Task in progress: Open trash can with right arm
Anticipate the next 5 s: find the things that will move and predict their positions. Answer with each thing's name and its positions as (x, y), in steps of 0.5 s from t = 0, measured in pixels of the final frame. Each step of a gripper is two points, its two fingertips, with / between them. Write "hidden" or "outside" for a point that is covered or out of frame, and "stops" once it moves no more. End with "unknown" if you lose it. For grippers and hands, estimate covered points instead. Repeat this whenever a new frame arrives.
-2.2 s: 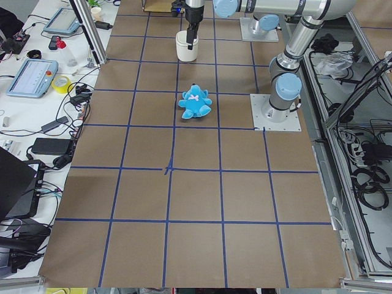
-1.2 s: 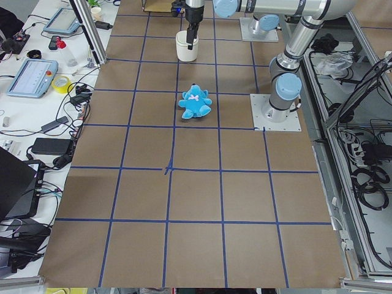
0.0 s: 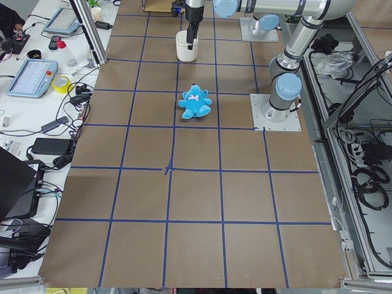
robot's right gripper: outside outside outside outside outside outside (190, 1)/outside (188, 12)/(188, 12) (187, 21)/(187, 21) (188, 29)/(188, 29) (188, 30)/(188, 30)

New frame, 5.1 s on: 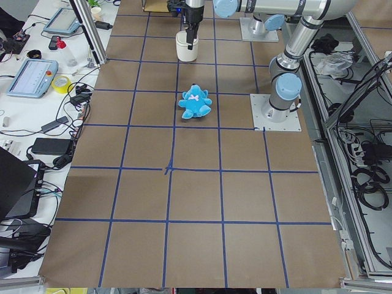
robot's right gripper: (188, 31)/(188, 31) (188, 32)/(188, 32) (188, 32)/(188, 32) (188, 32)/(188, 32) (186, 29)/(186, 29) (184, 21)/(185, 18) (183, 9)/(184, 3) outside outside stops

